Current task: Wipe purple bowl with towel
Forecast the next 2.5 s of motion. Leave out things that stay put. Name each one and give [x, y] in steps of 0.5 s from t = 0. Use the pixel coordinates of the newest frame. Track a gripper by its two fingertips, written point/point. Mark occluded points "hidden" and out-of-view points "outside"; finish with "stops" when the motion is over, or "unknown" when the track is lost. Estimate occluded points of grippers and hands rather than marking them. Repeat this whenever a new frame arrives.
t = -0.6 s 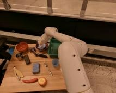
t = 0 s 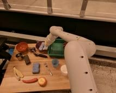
robot's right gripper: [47, 45]/[47, 45] [46, 43]/[46, 43] [40, 43]/[41, 43] [44, 45]/[45, 45] [48, 44]/[49, 44] [41, 44]/[42, 44]

